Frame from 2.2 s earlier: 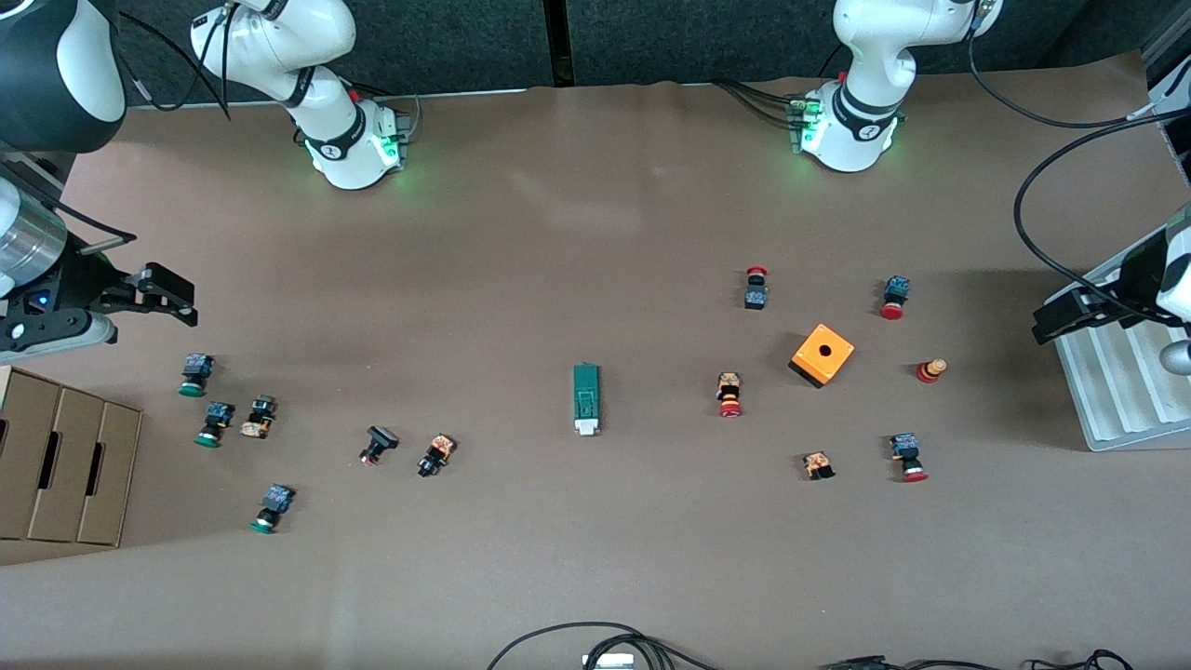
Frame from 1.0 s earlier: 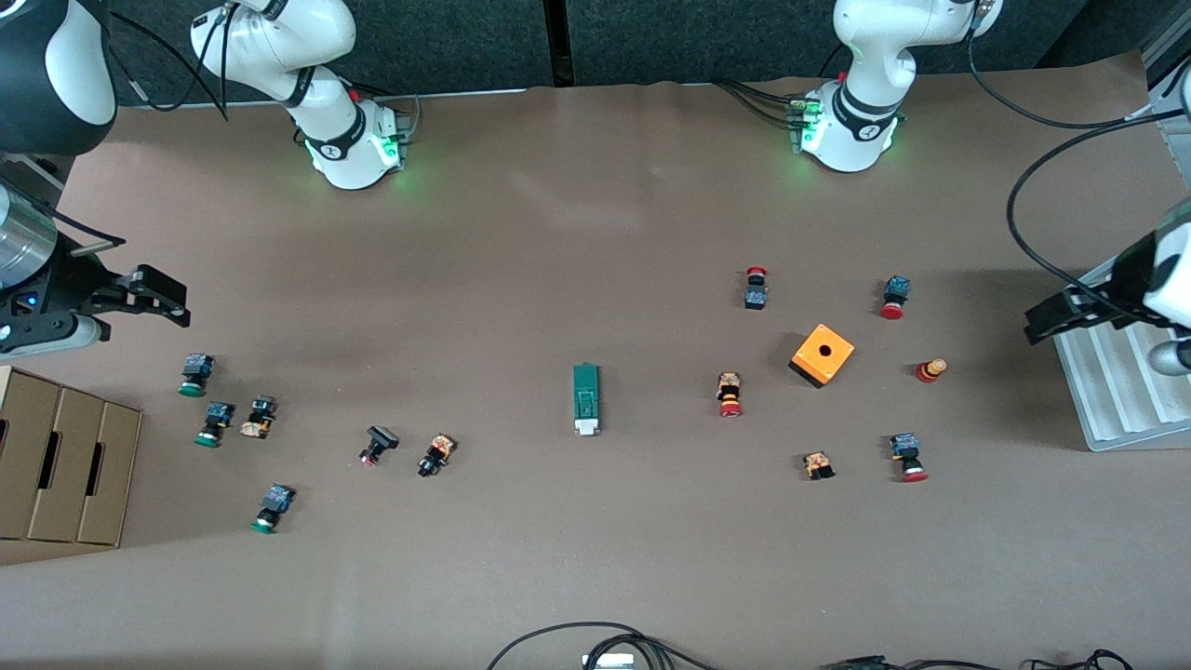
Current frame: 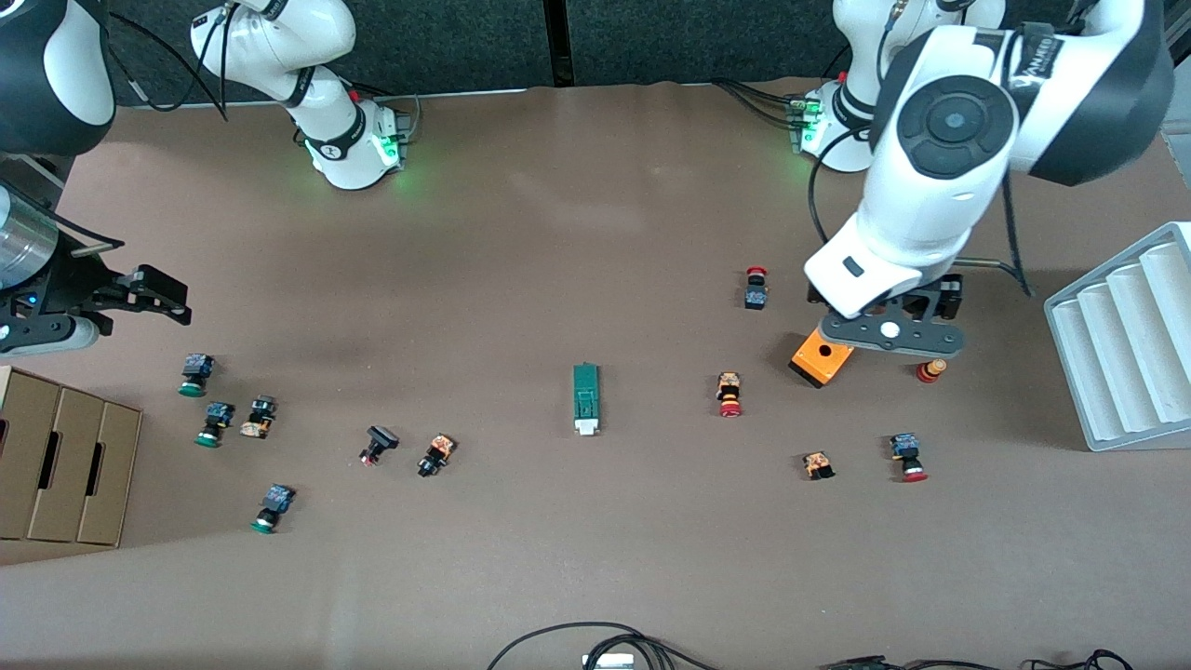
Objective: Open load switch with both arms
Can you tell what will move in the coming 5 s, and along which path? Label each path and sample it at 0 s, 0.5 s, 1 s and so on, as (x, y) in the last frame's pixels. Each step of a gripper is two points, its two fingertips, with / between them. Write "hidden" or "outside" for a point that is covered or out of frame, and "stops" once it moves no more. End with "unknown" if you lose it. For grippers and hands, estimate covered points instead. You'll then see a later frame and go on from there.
robot's left gripper: (836, 312)/(913, 321) (781, 330)/(856, 341) (673, 339)/(742, 341) (623, 364)/(689, 362) (593, 381)/(651, 375) (563, 373)/(617, 368) (564, 382)/(615, 378) (558, 381)/(608, 377) (551, 376)/(599, 375) (551, 382)/(599, 382) (555, 384)/(602, 384)
robot's right gripper: (114, 329)/(186, 320) (127, 324)/(198, 313) (203, 330)/(269, 312) (215, 334)/(278, 316) (229, 343)/(289, 324) (295, 372)/(346, 349) (361, 401)/(407, 376) (413, 433)/(458, 407) (434, 421)/(485, 416) (476, 390)/(519, 421) (493, 385)/(516, 436)

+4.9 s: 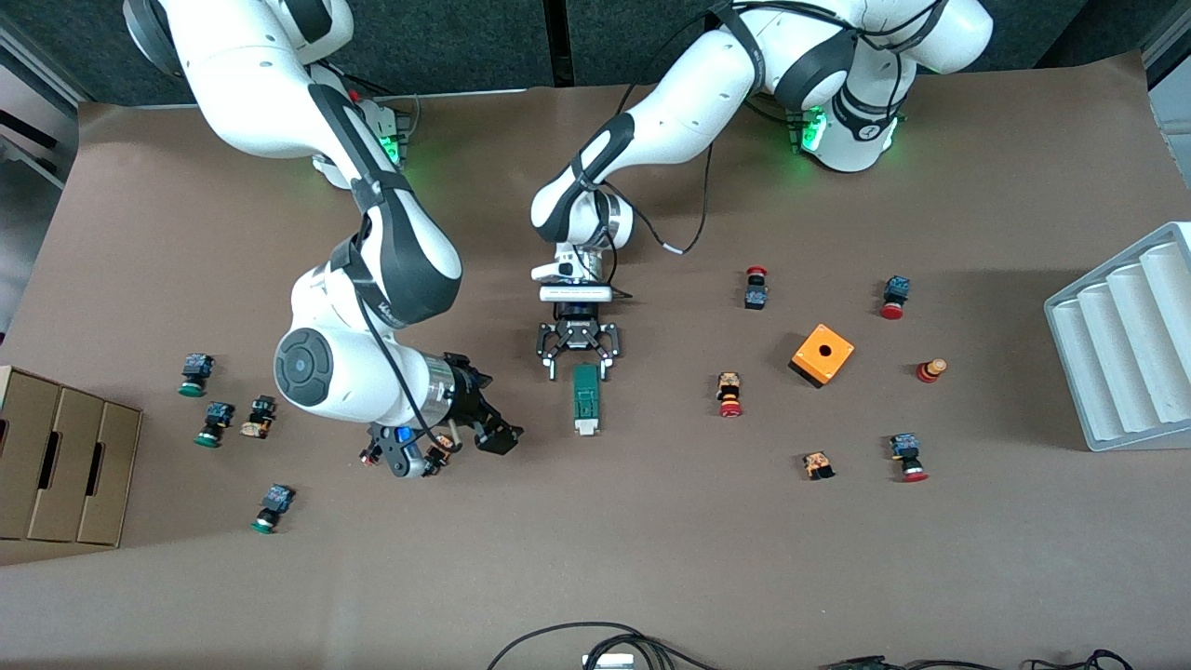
robot's right gripper: (489, 385)/(518, 431) (518, 388)/(530, 443) (556, 389)/(565, 441) (572, 401)/(578, 446) (586, 402)/(591, 435) (588, 409)/(591, 435) (588, 413)/(591, 433) (589, 414)/(591, 433) (589, 414)/(591, 430) (588, 411)/(590, 427) (588, 406)/(590, 420)

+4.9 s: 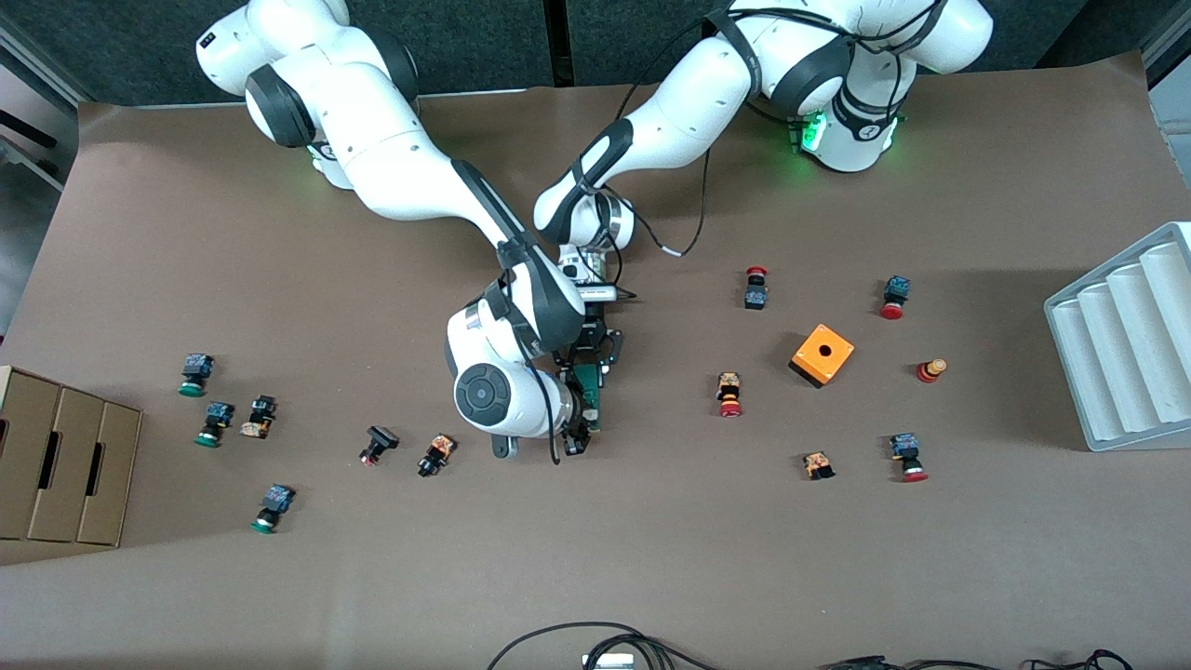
robot's right gripper: (588, 408)/(590, 422) (589, 400)/(591, 413) (590, 397)/(592, 411) (587, 393)/(588, 404) (587, 386)/(589, 396) (585, 379)/(587, 389) (585, 376)/(588, 386) (588, 371)/(590, 380) (589, 371)/(591, 382) (542, 362)/(554, 401) (378, 373)/(412, 420)

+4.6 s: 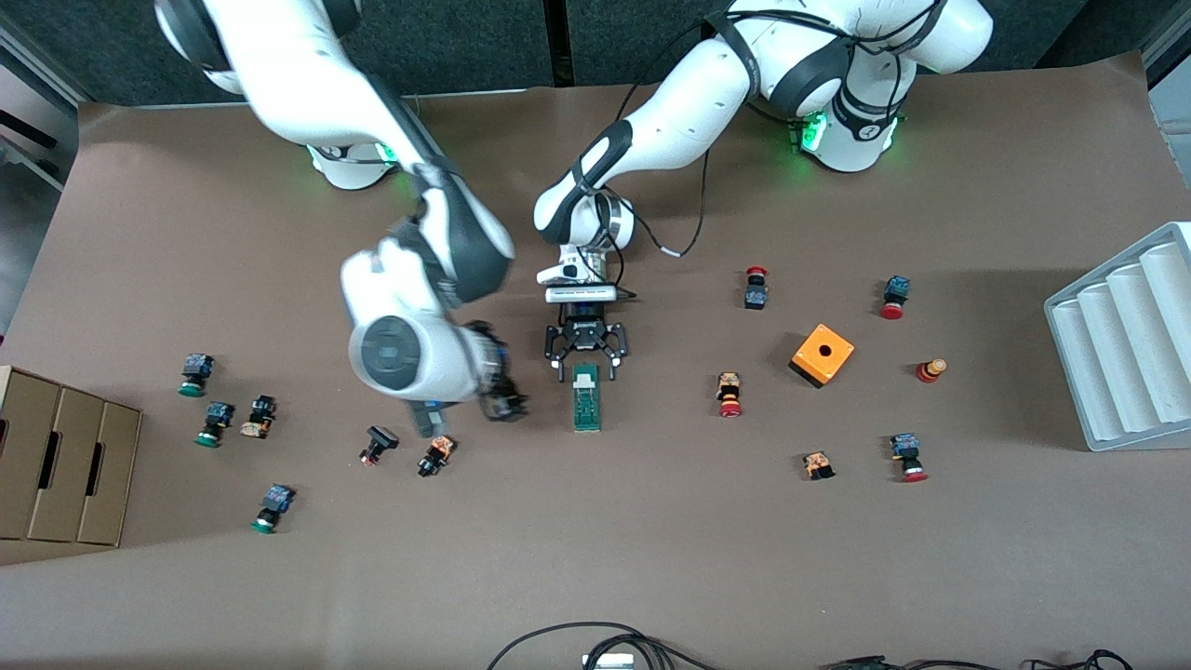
robot's left gripper: (563, 385)/(609, 383) (552, 381)/(600, 379) (546, 373)/(595, 370) (541, 361)/(592, 355) (532, 344)/(588, 336) (549, 324)/(610, 317) (591, 314)/(661, 309) (678, 326)/(757, 329) (782, 355)/(862, 363) (905, 363)/(979, 360) (913, 361)/(983, 355)
robot's right gripper: (502, 352)/(522, 399) (323, 378)/(362, 418) (138, 331)/(194, 342) (131, 321)/(193, 328) (118, 324)/(182, 330) (118, 324)/(182, 330) (118, 324)/(183, 330) (137, 324)/(203, 328) (151, 326)/(218, 328) (163, 326)/(231, 326) (165, 326)/(232, 325)

